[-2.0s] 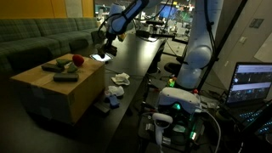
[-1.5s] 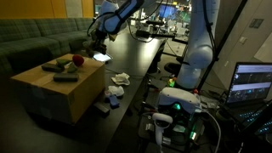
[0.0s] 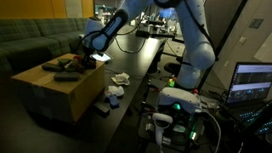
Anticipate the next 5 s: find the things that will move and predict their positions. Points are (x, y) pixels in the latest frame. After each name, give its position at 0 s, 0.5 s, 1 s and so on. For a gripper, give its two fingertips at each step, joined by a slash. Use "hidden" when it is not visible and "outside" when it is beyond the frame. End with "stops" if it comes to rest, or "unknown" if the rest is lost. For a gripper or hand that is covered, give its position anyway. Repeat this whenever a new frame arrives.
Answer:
brown plush toy: (83, 65) (81, 63) (80, 62) stops
dark whiteboard eraser: (53, 68) (51, 67) (49, 67) (48, 67) stops
gripper: (86, 65)/(85, 65) (86, 63)/(85, 66) (83, 57)/(81, 64) (78, 49)/(75, 55) (71, 44)/(68, 51) (61, 47)/(57, 54) (53, 54)/(51, 61) (55, 60)/(53, 68) (56, 63)/(54, 71) (57, 63)/(55, 71) (58, 65)/(57, 70)

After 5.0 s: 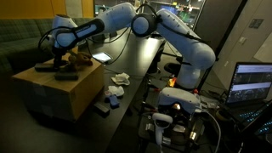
dark whiteboard eraser: (46, 68) (49, 69) (55, 70) (52, 63) (56, 51) (51, 54) (48, 67) (48, 74) stops
gripper: (58, 65)/(57, 70) (61, 66)/(60, 70) (65, 67)/(66, 70) (64, 62)/(65, 64) (65, 55)/(66, 53) (62, 57)/(61, 56) (60, 70)/(59, 72) (62, 71)/(61, 73) (65, 68)/(66, 70) stops

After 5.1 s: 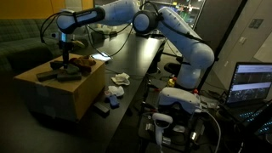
gripper: (66, 66)/(66, 68) (66, 65)/(66, 66) (68, 61)/(68, 61) (70, 59)/(69, 61) (66, 52)/(61, 56) (53, 51)/(49, 56) (45, 60)/(44, 65) (47, 68)/(48, 73) (48, 71)/(50, 76) stops

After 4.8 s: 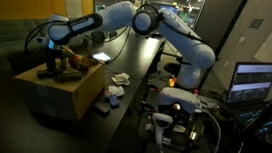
dark whiteboard eraser: (50, 74) (49, 68) (52, 53) (66, 41) (86, 39) (106, 48) (115, 66) (118, 78) (121, 87) (123, 93) (123, 96)
gripper: (49, 73)/(50, 76) (49, 68)/(50, 71) (50, 52)/(51, 55) (67, 41)/(65, 43) (87, 39)/(84, 41) (108, 49)/(105, 51) (117, 66)/(114, 69) (118, 80)/(115, 83) (123, 87)/(120, 90) (125, 92)/(122, 95) (125, 95)/(122, 98)

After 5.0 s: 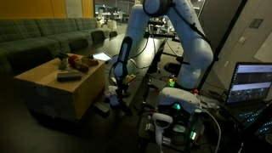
gripper: (125, 95)/(122, 98) (125, 94)/(121, 97) (125, 92)/(121, 95) (125, 90)/(117, 95) (123, 90)/(113, 94) (119, 95)/(108, 98) (118, 100)/(106, 102) (119, 103)/(108, 104) stops

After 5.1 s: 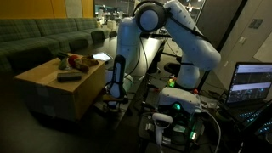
gripper: (119, 105)/(108, 105) (119, 103)/(109, 103) (119, 97)/(109, 96) (118, 95)/(108, 94) (118, 96)/(108, 95) (118, 96)/(108, 97) (118, 98)/(108, 98) (119, 98)/(109, 99) (118, 102)/(107, 103) stops

